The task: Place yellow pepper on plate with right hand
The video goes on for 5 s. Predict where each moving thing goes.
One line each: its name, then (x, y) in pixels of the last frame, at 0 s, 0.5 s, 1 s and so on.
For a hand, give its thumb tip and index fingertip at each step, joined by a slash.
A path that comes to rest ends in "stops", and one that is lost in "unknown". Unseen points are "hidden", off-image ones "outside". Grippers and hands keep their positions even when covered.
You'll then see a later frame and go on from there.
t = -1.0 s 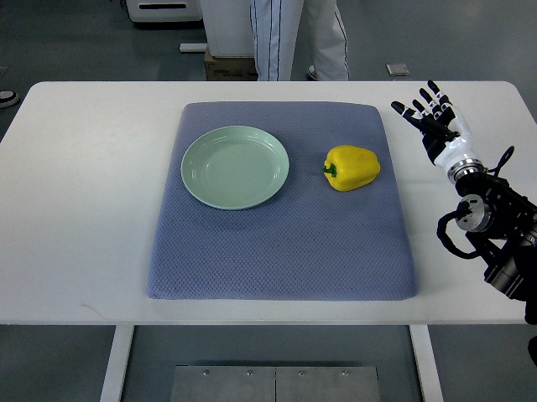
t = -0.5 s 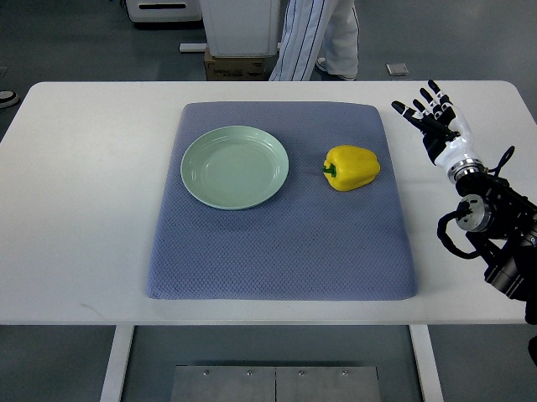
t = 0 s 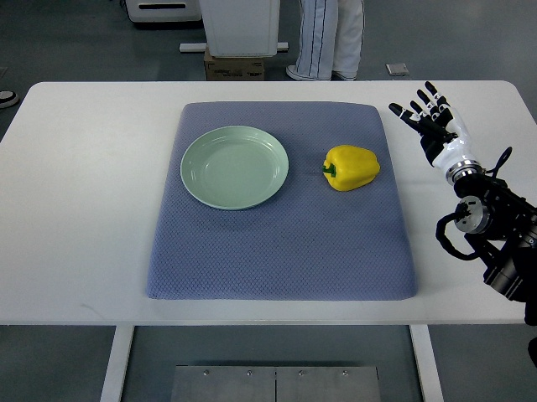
five-fingered robot hand: (389, 106)/(411, 102) (386, 110)/(408, 105) (381, 112)/(403, 106) (369, 115)/(390, 103) (344, 135)/(361, 99) (337, 170)/(335, 108) (343, 188)/(322, 119) (342, 192)/(317, 125) (347, 198)/(319, 135) (344, 196)/(318, 145) (338, 188)/(319, 150)

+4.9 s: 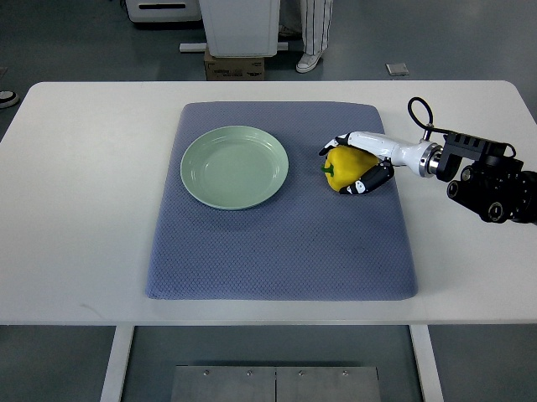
yellow bell pepper: (352, 168) (336, 147) (282, 124) (268, 121) (256, 147) (257, 163) (253, 169) (249, 175) (246, 179) stops
five-fingered robot hand: (340, 192)/(320, 154) (323, 171)/(304, 133) (272, 150)/(249, 111) (258, 148)/(235, 107) (247, 173)/(221, 134) (248, 189)/(224, 151) (249, 185)/(225, 135) (250, 180)/(225, 117) (254, 171)/(234, 101) (280, 138)/(291, 94) (314, 109)/(346, 91)

